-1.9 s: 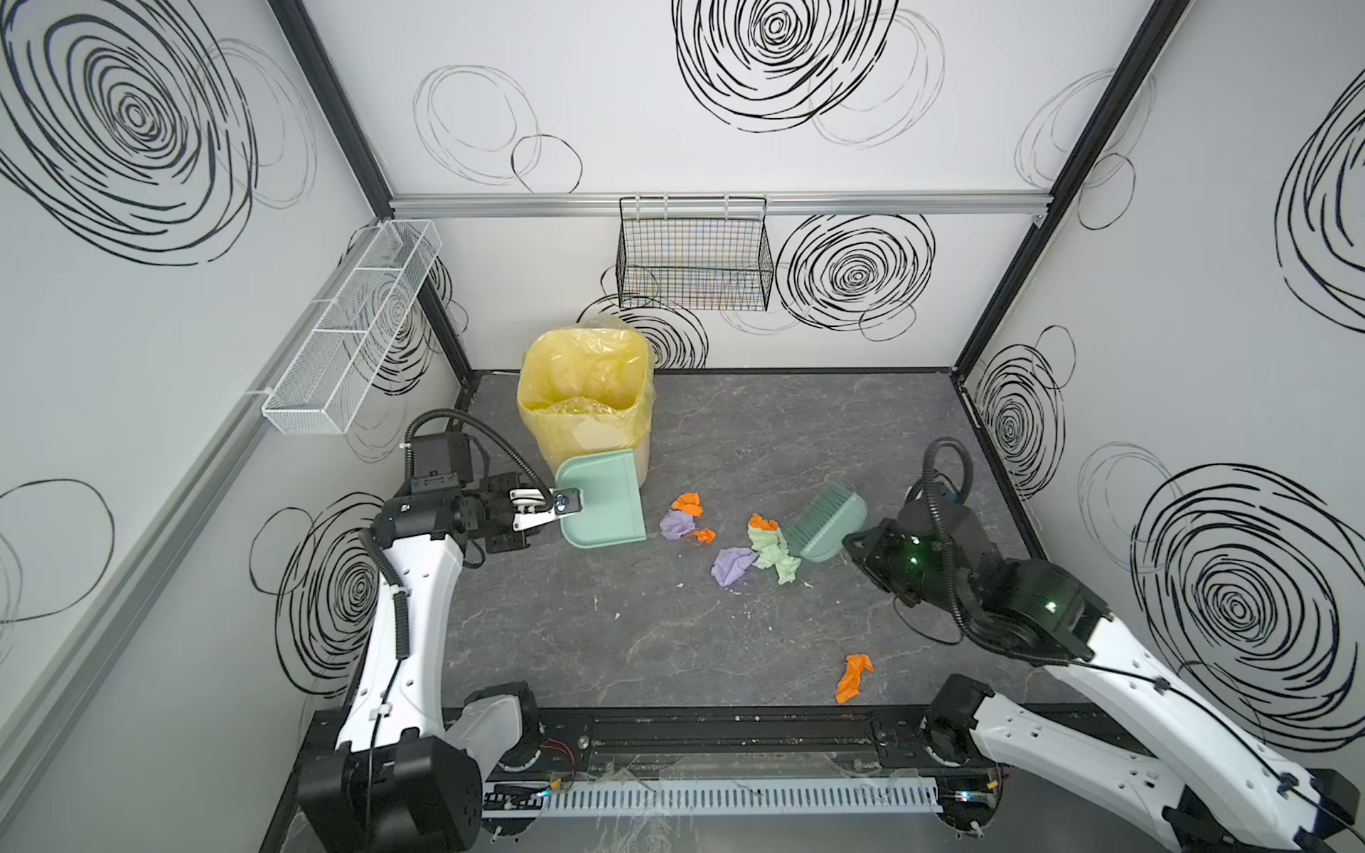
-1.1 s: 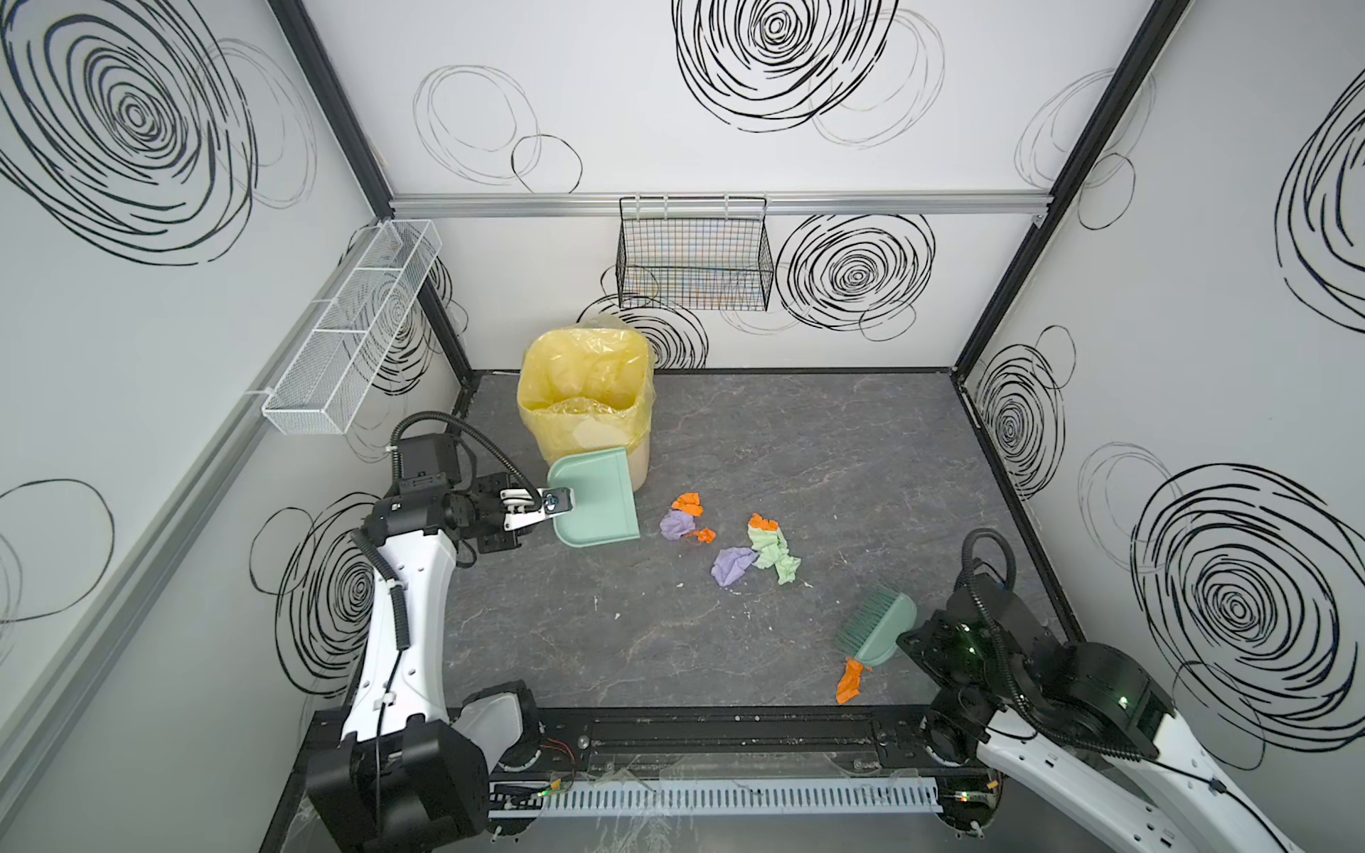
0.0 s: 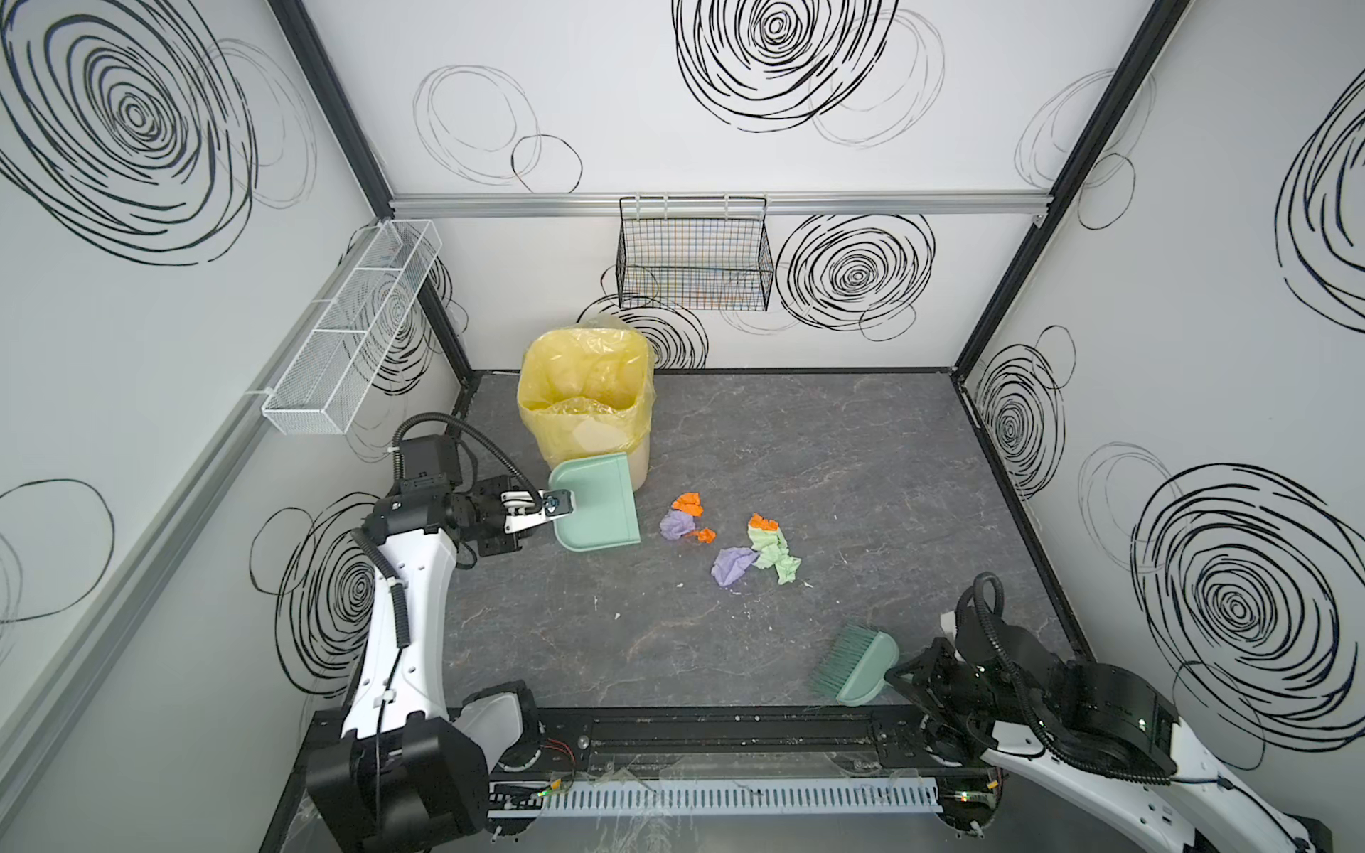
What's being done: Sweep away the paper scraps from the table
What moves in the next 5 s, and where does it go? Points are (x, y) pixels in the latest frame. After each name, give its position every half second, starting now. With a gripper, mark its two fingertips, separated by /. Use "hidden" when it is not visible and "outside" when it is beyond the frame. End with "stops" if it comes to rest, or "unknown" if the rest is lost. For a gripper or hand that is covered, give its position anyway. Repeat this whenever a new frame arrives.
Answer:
green dustpan: (591, 503) (591, 503) (598, 502) (601, 503) (601, 507) (602, 510) (603, 509) (601, 505) (612, 504) stops
green hand brush: (864, 665) (855, 657) (851, 610) (850, 620) (852, 668) (854, 714) (855, 722) (857, 687) (918, 611) (982, 552) (972, 608)
long orange paper scrap: hidden (851, 685) (852, 680) (853, 678) (853, 678) (853, 680) hidden (868, 713) (887, 661) (904, 616) (903, 616)
right gripper: (894, 667)/(887, 680) (885, 657)/(879, 672) (881, 611)/(874, 626) (881, 619)/(875, 634) (885, 663)/(880, 678) (888, 699)/(883, 714) (887, 709)/(883, 724) (887, 681)/(883, 695) (940, 607)/(934, 622) (997, 549)/(990, 564) (986, 594)/(980, 609)

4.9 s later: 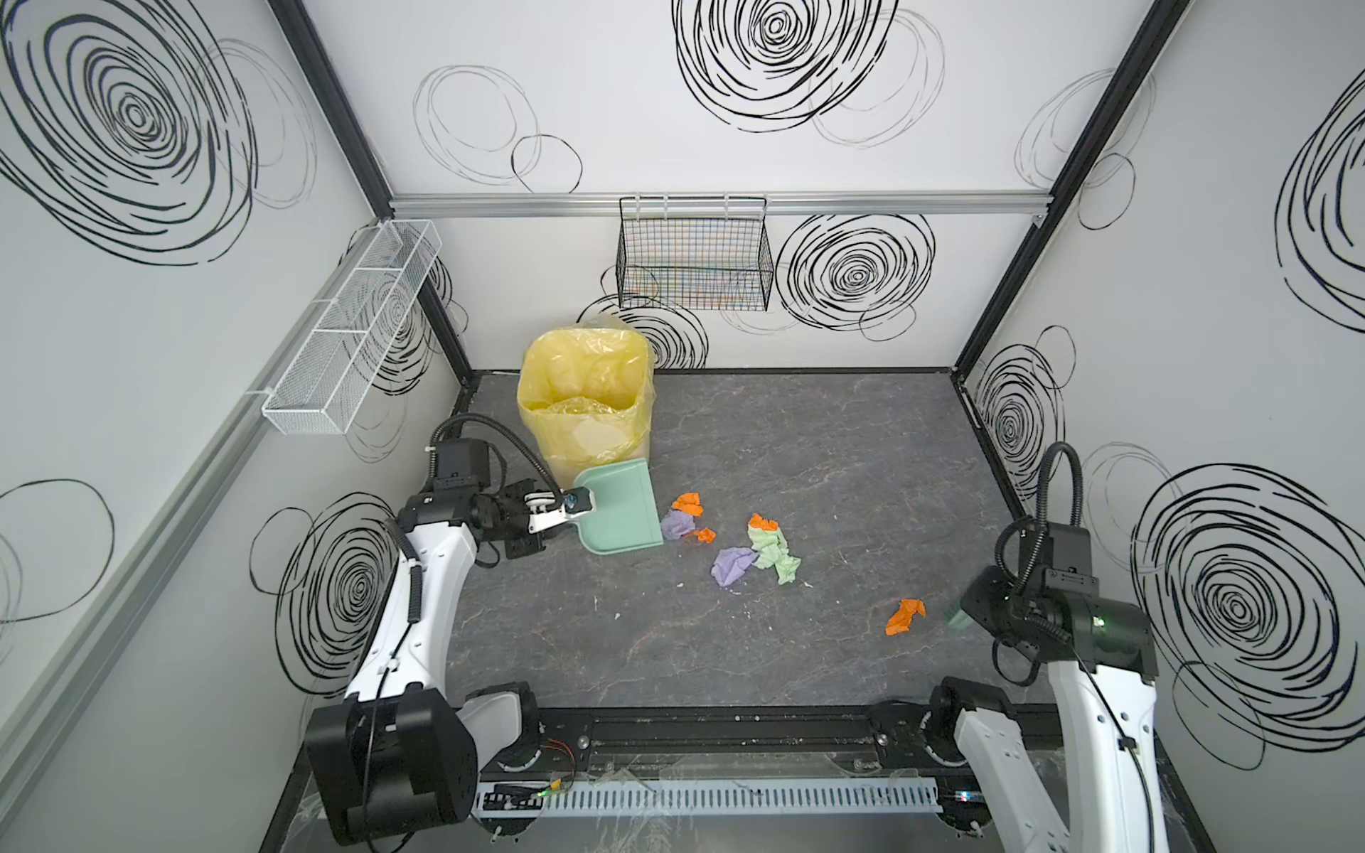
green dustpan: (614, 508) (614, 508) (612, 507) (607, 506) (610, 514) (615, 524) (613, 528) (624, 529) (641, 530) (658, 532) (665, 538)
green hand brush: (977, 608) (938, 608) (896, 606) (839, 581) (820, 536) (845, 528) (851, 557) (826, 561) (785, 551) (744, 542) (718, 540)
long orange paper scrap: (904, 616) (897, 618) (889, 617) (846, 598) (802, 578) (800, 578) (800, 578) (781, 575) (752, 571) (724, 569) (696, 572)
small orange paper scrap: (764, 522) (764, 522) (764, 522) (758, 517) (751, 512) (751, 512) (751, 512) (745, 508) (736, 502) (727, 496) hidden
purple paper scrap: (732, 565) (732, 565) (732, 565) (729, 563) (725, 561) (725, 561) (725, 561) (720, 564) (713, 569) (705, 575) (675, 579)
light green paper scrap: (768, 546) (768, 546) (768, 546) (763, 542) (757, 537) (757, 537) (757, 537) (748, 534) (734, 529) (719, 525) (700, 528)
small light green paper scrap: (787, 567) (787, 567) (787, 567) (779, 563) (770, 559) (770, 559) (770, 559) (755, 555) (733, 549) (712, 544) (683, 549)
left gripper: (567, 503)/(567, 520) (567, 503)/(567, 520) (565, 502)/(565, 519) (560, 502)/(560, 519) (564, 509)/(564, 526) (574, 516)/(573, 533) (579, 514)/(577, 531) (592, 513)/(589, 530) (609, 513)/(607, 530) (626, 512)/(623, 529) (634, 517)/(631, 534)
right gripper: (992, 595)/(985, 610) (950, 591)/(944, 606) (905, 585)/(899, 600) (848, 562)/(844, 577) (831, 523)/(827, 538) (854, 513)/(851, 528) (855, 538)/(854, 553) (828, 539)/(828, 554) (787, 530)/(787, 544) (746, 520)/(746, 535) (724, 519)/(724, 534)

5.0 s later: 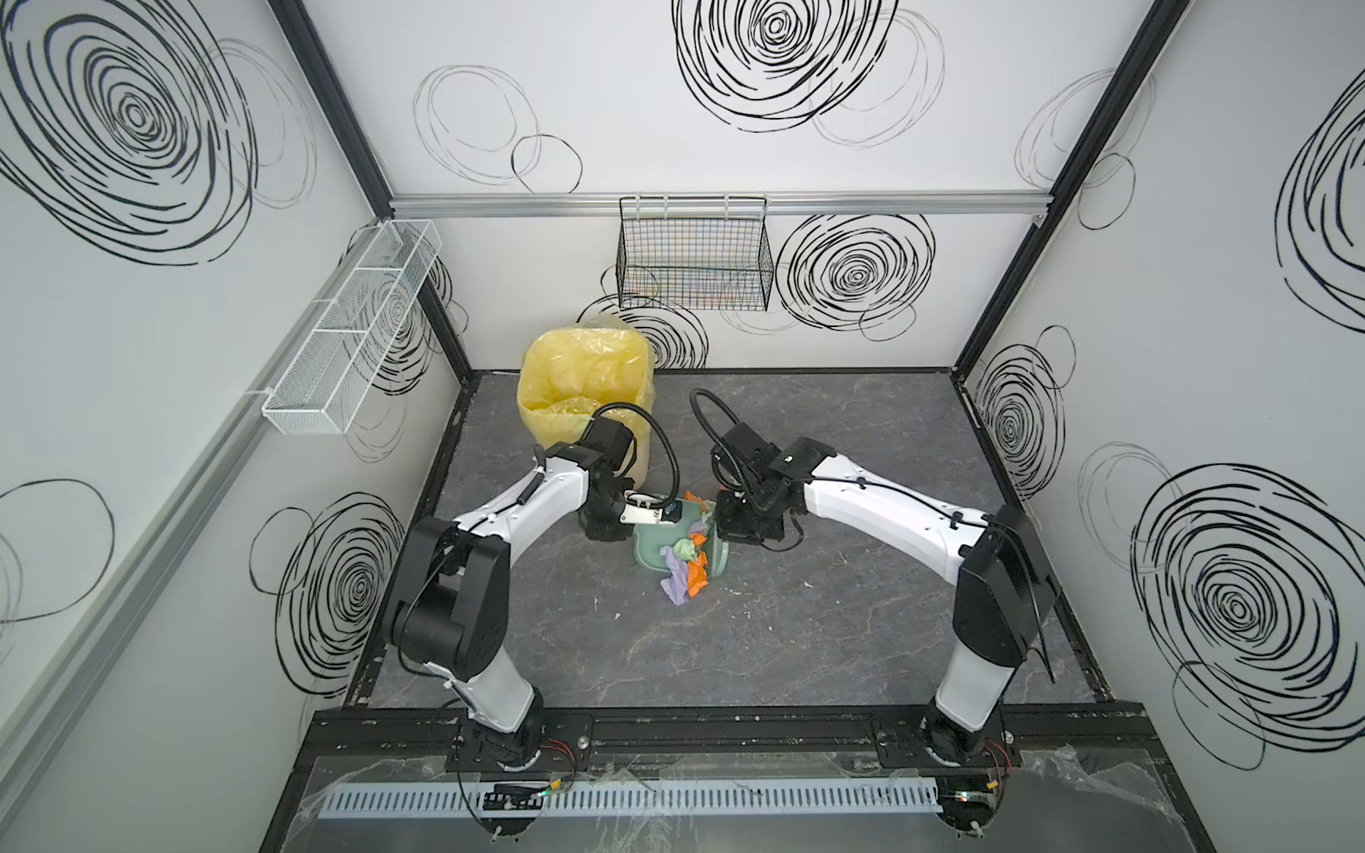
green dustpan: (665, 537) (665, 546) (661, 548) (653, 543) (647, 543) (642, 546) (638, 548) (636, 546) (641, 539) (628, 548) (610, 554)
green hand brush: (719, 540) (704, 546) (704, 546) (709, 544) (694, 546) (672, 550) (706, 510) (729, 520) (745, 509) (763, 492) (761, 482)
long orange paper scrap: (697, 572) (676, 584) (672, 584) (677, 579) (667, 590) (651, 606) (680, 576) (680, 569) (704, 568) stops
crumpled orange paper scrap: (695, 503) (695, 510) (691, 510) (684, 506) (679, 504) (674, 503) stops
tiny orange paper scrap: (697, 540) (678, 552) (676, 565) (678, 557) hidden hidden (670, 557) (668, 552) (669, 544) (654, 553) (636, 559)
purple paper scrap: (676, 578) (657, 595) (661, 599) (658, 594) (651, 595) (642, 597) (651, 595) (653, 591) (653, 584) (637, 595) (625, 601)
light green paper scrap: (702, 527) (682, 540) (676, 537) (666, 532) (656, 534) (646, 537) (648, 533) (651, 527) (654, 518) (638, 528) (621, 535)
small light green paper scrap: (685, 548) (663, 563) (657, 569) (650, 564) (643, 564) (636, 565) (638, 567) (638, 561) (639, 554) (625, 563) (608, 567)
left gripper: (633, 516)/(631, 533) (636, 527)/(633, 544) (627, 531)/(627, 548) (617, 528)/(617, 545) (611, 528)/(611, 545) (606, 529)/(606, 546) (601, 533)/(601, 550) (599, 527)/(599, 544) (598, 520)/(598, 537) (584, 532)/(585, 549) (569, 540)/(572, 557)
right gripper: (725, 518)/(725, 533) (714, 525)/(714, 540) (719, 525)/(717, 540) (724, 530)/(722, 545) (710, 534)/(708, 549) (689, 537)/(687, 552) (721, 503)/(719, 518) (747, 518)/(742, 533) (762, 506)/(759, 521) (767, 482)/(768, 497) (755, 465)/(759, 480)

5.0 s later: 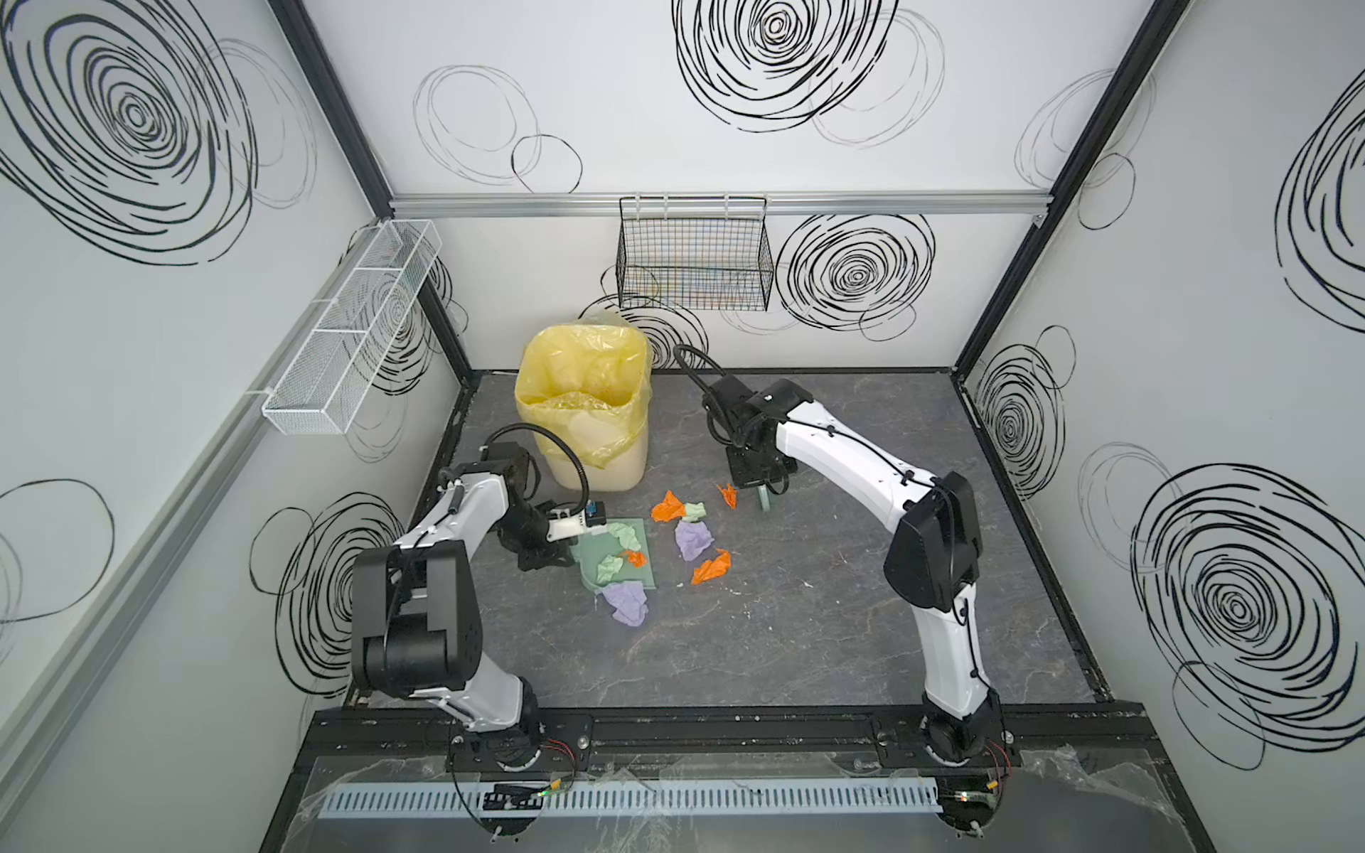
green dustpan: (610, 554) (610, 548) (625, 544) (631, 542) (641, 540) (645, 533) (644, 515) (643, 503) (647, 488) (637, 450) (617, 402)
green hand brush: (761, 482) (714, 508) (680, 527) (674, 533) (720, 504) (761, 504) (775, 514) (774, 516) (773, 515) (775, 518) (779, 525)
long orange paper scrap: (710, 567) (710, 567) (702, 584) (702, 599) stops
crumpled orange paper scrap: (668, 508) (659, 508) (648, 518) (644, 522) (649, 513) (651, 498) (653, 475) (659, 461) (665, 444) (652, 408) (626, 364)
tiny orange paper scrap: (636, 559) (636, 550) (646, 552) (646, 552) (653, 551) (655, 544) (650, 527) (649, 519) (652, 508) (642, 471) (626, 424)
small orange paper scrap: (729, 495) (700, 520) (659, 531) (653, 540) (665, 530) (671, 517) (672, 496) (674, 484) (679, 469) (666, 433) (643, 388)
purple paper scrap: (693, 537) (687, 548) (672, 572) (661, 578) (671, 578) (677, 601) (678, 614) stops
purple paper scrap: (625, 601) (629, 593) (636, 593) (625, 589) (633, 587) (634, 578) (630, 562) (627, 554) (631, 540) (628, 501) (619, 451)
light green paper scrap: (621, 535) (621, 527) (638, 535) (633, 533) (643, 532) (644, 522) (641, 502) (642, 490) (648, 477) (638, 441) (616, 395)
small light green paper scrap: (608, 567) (610, 559) (627, 557) (623, 557) (631, 553) (632, 546) (627, 529) (625, 519) (627, 504) (620, 468) (604, 422)
left gripper: (569, 540)/(572, 557) (569, 535)/(572, 552) (589, 533)/(591, 550) (595, 533)/(597, 550) (600, 530)/(602, 547) (600, 521)/(602, 538) (594, 501)/(596, 518) (591, 488)/(593, 505) (593, 471)/(595, 488) (583, 436)/(587, 453) (564, 394)/(570, 411)
right gripper: (755, 465)/(759, 480) (708, 493)/(714, 505) (676, 510)/(682, 525) (670, 516)/(676, 531) (719, 489)/(722, 504) (761, 489)/(763, 504) (775, 499)/(777, 514) (774, 501)/(776, 516) (774, 500)/(775, 515) (777, 503)/(777, 518) (781, 510)/(781, 525)

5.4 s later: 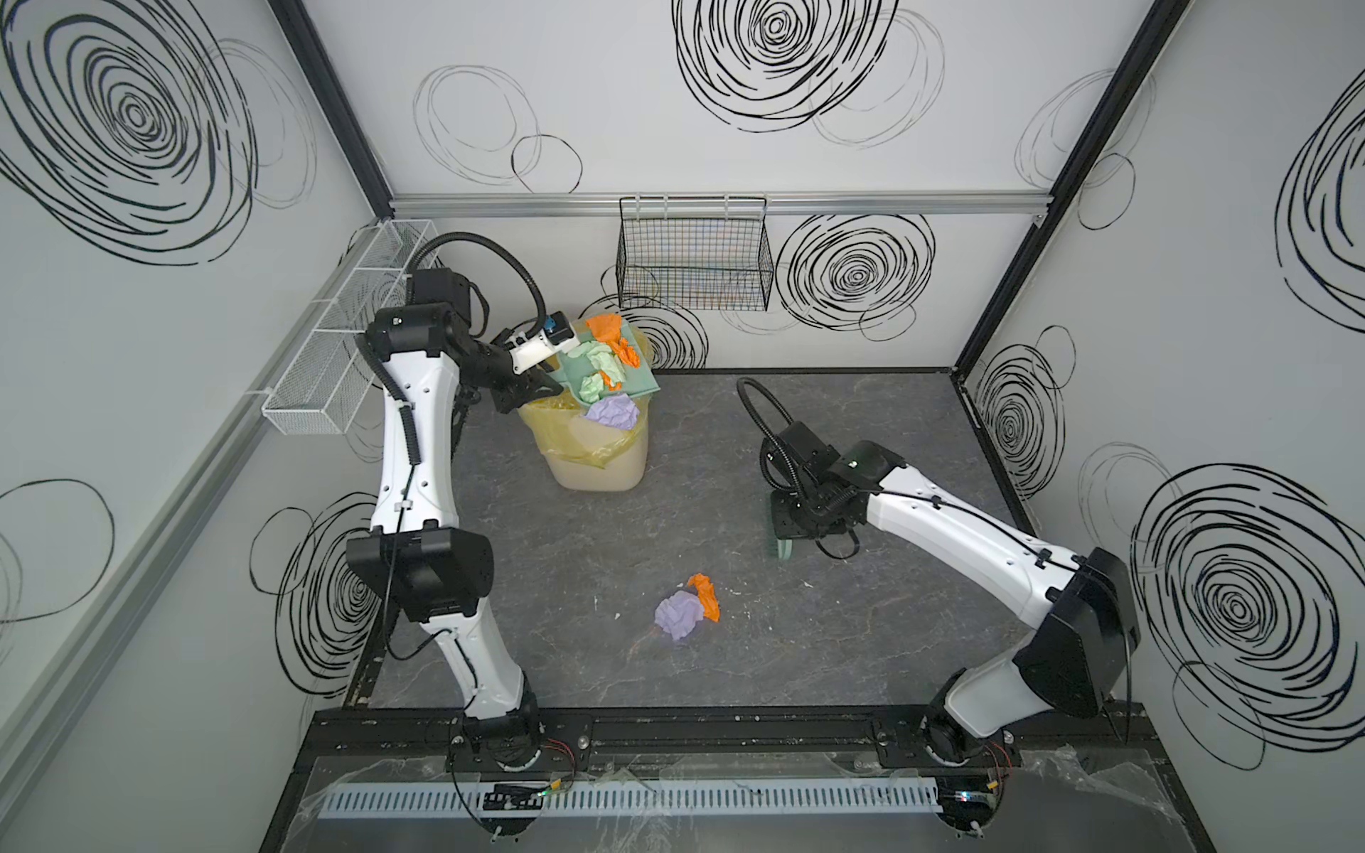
green dustpan: (601, 363) (585, 345) (569, 348) (570, 361) (571, 369) (554, 363) (552, 354) (541, 371) (573, 508) (604, 598) (618, 610)
green hand brush: (783, 531) (779, 535) (776, 535) (774, 535) (772, 533) (770, 533) (768, 531) (770, 528) (784, 536) (775, 558) (746, 581)
crumpled orange paper scrap: (606, 328) (587, 310) (569, 315) (577, 326) (593, 332) (589, 322) hidden hidden hidden hidden hidden
tiny orange paper scrap: (612, 386) (596, 364) (580, 360) hidden (599, 380) hidden hidden hidden hidden hidden hidden
small orange paper scrap: (625, 352) (608, 333) (590, 338) (601, 361) (620, 385) (606, 388) hidden hidden hidden hidden hidden
purple paper scrap: (612, 412) (603, 390) (591, 386) (592, 388) (590, 393) (589, 397) hidden hidden hidden hidden hidden
light green paper scrap: (599, 358) (585, 342) (567, 343) (578, 356) (591, 373) (565, 397) (599, 382) hidden hidden hidden hidden
small light green paper scrap: (591, 386) (576, 367) (560, 368) (562, 382) (564, 393) (546, 401) hidden hidden hidden hidden hidden
left gripper: (548, 360)/(557, 377) (533, 347)/(541, 364) (519, 347)/(527, 364) (528, 356)/(534, 373) (539, 371)/(542, 388) (525, 375)/(525, 392) (518, 369)/(518, 386) (498, 386)/(498, 405) (526, 505)/(525, 524) (562, 586)/(560, 604) (579, 601)/(577, 618)
right gripper: (785, 516)/(785, 531) (784, 521)/(784, 536) (782, 523)/(782, 538) (780, 525)/(780, 540) (778, 524)/(778, 539) (778, 522)/(778, 537) (776, 522)/(776, 537) (778, 518)/(778, 533) (784, 521)/(786, 536) (769, 541)/(774, 556) (738, 564)/(745, 579)

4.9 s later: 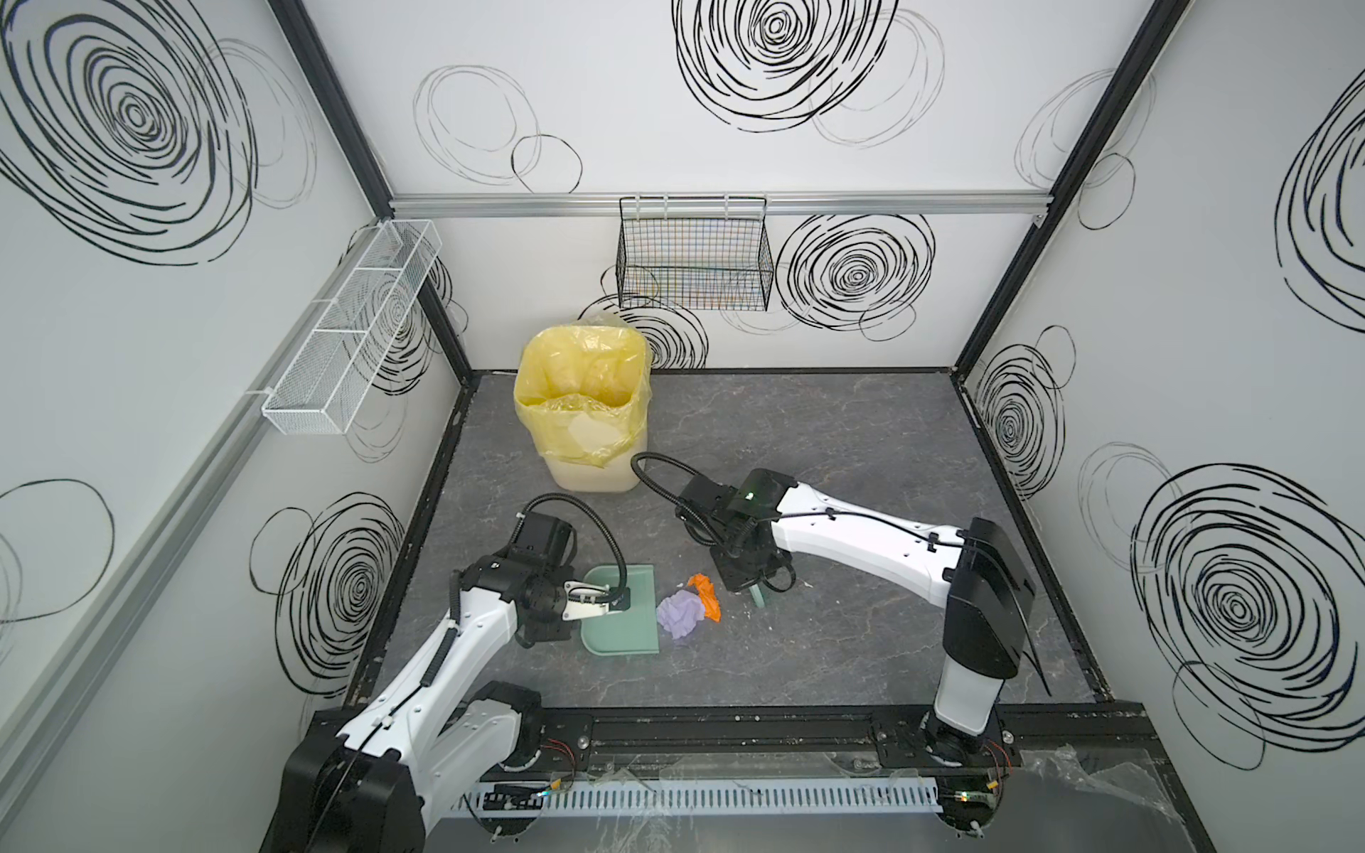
green dustpan: (616, 610) (624, 610) (631, 610) (639, 591) (649, 544) (628, 454) (585, 383) (551, 334) (540, 318) (540, 306) (561, 309)
green hand brush: (753, 580) (717, 582) (681, 585) (695, 570) (784, 528) (803, 539) (803, 545) (801, 549) (800, 550) (803, 545) (817, 525)
long orange paper scrap: (704, 597) (678, 605) (653, 614) (646, 604) (667, 568) (649, 480) (609, 406) (578, 358) (572, 352) hidden hidden
purple paper scrap: (678, 614) (657, 619) (636, 624) (628, 609) (640, 563) (620, 472) (580, 400) (550, 356) (544, 352) hidden hidden
left gripper: (578, 601)/(576, 618) (585, 601)/(583, 618) (593, 601)/(591, 618) (598, 584)/(597, 601) (601, 541)/(603, 558) (576, 448)/(578, 467) (537, 379)/(540, 397) (512, 334)/(514, 351) stops
right gripper: (744, 563)/(751, 578) (715, 567)/(720, 582) (685, 571)/(690, 586) (705, 559)/(708, 574) (798, 523)/(798, 538) (818, 535)/(818, 550) (819, 541)/(819, 556) (818, 544)/(818, 559) (817, 544)/(817, 559) (820, 539)/(820, 554) (834, 520)/(832, 535)

